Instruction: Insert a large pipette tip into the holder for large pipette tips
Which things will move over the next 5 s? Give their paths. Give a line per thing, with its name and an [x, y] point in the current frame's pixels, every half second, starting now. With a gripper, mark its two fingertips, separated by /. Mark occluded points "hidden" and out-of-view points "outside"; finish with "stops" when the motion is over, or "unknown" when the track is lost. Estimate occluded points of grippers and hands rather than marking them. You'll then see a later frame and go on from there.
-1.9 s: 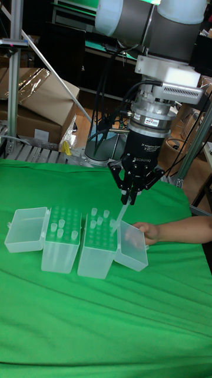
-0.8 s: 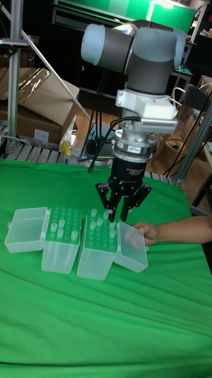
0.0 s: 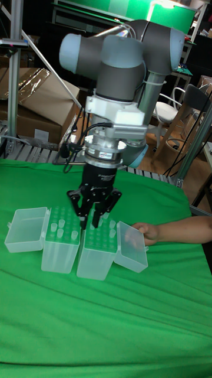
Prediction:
large translucent pipette tip: [71, 246] [71, 246] [71, 246] [71, 246] [71, 247] [71, 247] [72, 247] [71, 247] [71, 246] [72, 244] [72, 242]
black two-finger gripper: [83, 229]/[95, 228] [75, 233]/[87, 231] [69, 237]/[81, 235] [68, 237]/[79, 235] [69, 237]/[80, 235] [70, 237]/[80, 236] [70, 237]/[81, 236] [70, 239]/[80, 238] [70, 239]/[79, 238] [72, 236]/[80, 235] [73, 233]/[81, 232]

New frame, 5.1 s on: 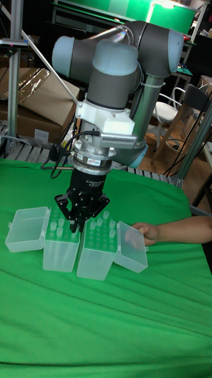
clear pipette tip box with green rack: [47, 238] [49, 236] [50, 235] stops
large translucent pipette tip: [72, 241] [78, 231] [83, 222] [87, 215] [96, 214] [104, 212] [108, 215] [111, 219] [109, 220] [108, 221] [103, 230]
large translucent pipette tip: [58, 243] [61, 242] [62, 241] stops
black two-finger gripper: [73, 233]/[81, 232] [80, 220]/[88, 220] [87, 210]/[95, 210] [92, 202]/[100, 202] [100, 200]/[108, 200] [109, 197]/[117, 198] [112, 200]/[121, 200] [115, 204]/[123, 204] [113, 205]/[121, 206] [111, 207]/[119, 207] [106, 212]/[116, 212]

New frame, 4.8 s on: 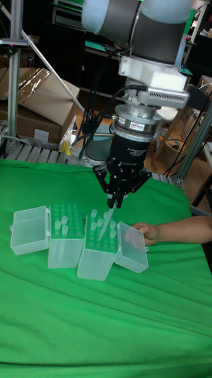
large translucent pipette tip: [107, 222] [98, 243] [96, 247] [96, 247] [96, 247] [97, 247] stops
black two-finger gripper: [110, 208]/[118, 208] [100, 217]/[112, 217] [90, 221]/[102, 220] [76, 224]/[87, 223] [62, 227]/[73, 226] [62, 228]/[72, 226] [61, 228]/[72, 226] [61, 228]/[72, 226] [61, 229]/[72, 228] [62, 231]/[73, 229] [62, 232]/[74, 230]

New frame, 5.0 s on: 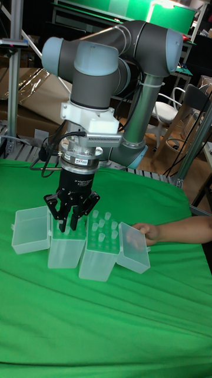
large translucent pipette tip: [64, 242] [64, 242] [63, 243] [63, 243] [63, 239] [65, 232] [69, 222] [72, 213] [80, 208] [91, 211] [105, 215]
black two-finger gripper: [62, 232]/[74, 230] [63, 233]/[72, 231] [63, 234]/[71, 233] [63, 234]/[71, 233] [64, 230]/[71, 229] [66, 222]/[73, 221] [71, 210]/[78, 210] [76, 199]/[83, 199] [85, 192]/[93, 192] [96, 195]/[104, 195] [110, 199]/[118, 199]

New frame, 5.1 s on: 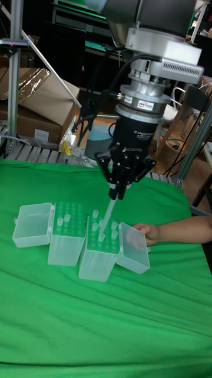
large translucent pipette tip: [108, 215] [120, 223] [123, 225] [123, 226] [122, 226] [121, 230] [118, 237] [116, 245] [112, 254] [111, 258] [111, 258]
black two-finger gripper: [113, 199]/[121, 199] [125, 206]/[132, 206] [128, 209]/[135, 209] [128, 209]/[135, 210] [127, 210]/[134, 211] [125, 215]/[133, 216] [123, 224]/[132, 224] [118, 230]/[129, 230] [108, 231]/[119, 230] [87, 224]/[99, 223] [68, 216]/[80, 214]

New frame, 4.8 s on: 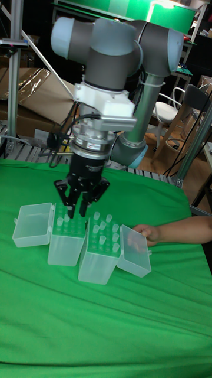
black two-finger gripper: [71, 218]/[83, 217] [65, 212]/[76, 211] [61, 210]/[73, 209] [60, 214]/[74, 214] [60, 217]/[74, 216] [60, 218]/[73, 219] [61, 220]/[73, 221] [62, 222]/[73, 222] [62, 223]/[72, 223] [62, 224]/[70, 225] [63, 224]/[70, 225]

